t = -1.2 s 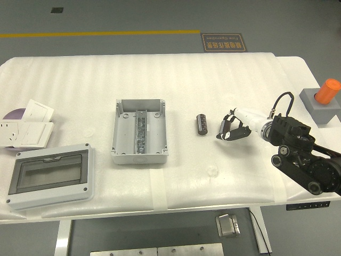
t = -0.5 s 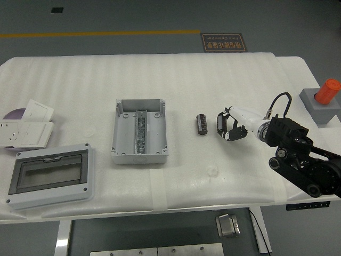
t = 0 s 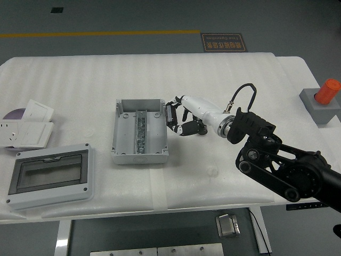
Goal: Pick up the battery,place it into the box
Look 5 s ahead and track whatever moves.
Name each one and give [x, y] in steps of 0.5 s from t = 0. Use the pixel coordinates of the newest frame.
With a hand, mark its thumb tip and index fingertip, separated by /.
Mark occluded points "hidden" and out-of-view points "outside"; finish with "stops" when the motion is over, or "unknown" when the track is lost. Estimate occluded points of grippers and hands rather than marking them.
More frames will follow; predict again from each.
dark cylindrical battery: [171, 115] [155, 124] [155, 138] [157, 145] stops
dark cylindrical battery: [201, 124] hidden [201, 124] [201, 124] [201, 124] [202, 125] [203, 127] [191, 117] [169, 117] [156, 124] [151, 128]
white and black robot hand: [168, 124]/[167, 105] [152, 133]/[151, 113] [152, 135]/[156, 109] [181, 130]/[187, 103] [198, 134]/[205, 108] [199, 138]/[203, 115] [201, 138]/[202, 117] [191, 130]/[187, 107] [172, 131]/[164, 106] [166, 128]/[165, 100] [176, 118]/[188, 86]

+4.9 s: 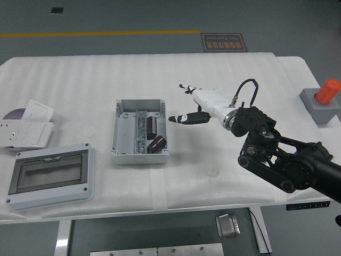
white and black robot hand: [169, 119]/[180, 86] [202, 115]/[218, 88] [207, 118]/[223, 90] [205, 117]/[220, 90] [206, 116]/[220, 90] [206, 116]/[219, 92] [204, 118]/[215, 93] [202, 117]/[213, 94] [206, 115]/[216, 93] [210, 113]/[221, 91] [213, 113]/[224, 90]

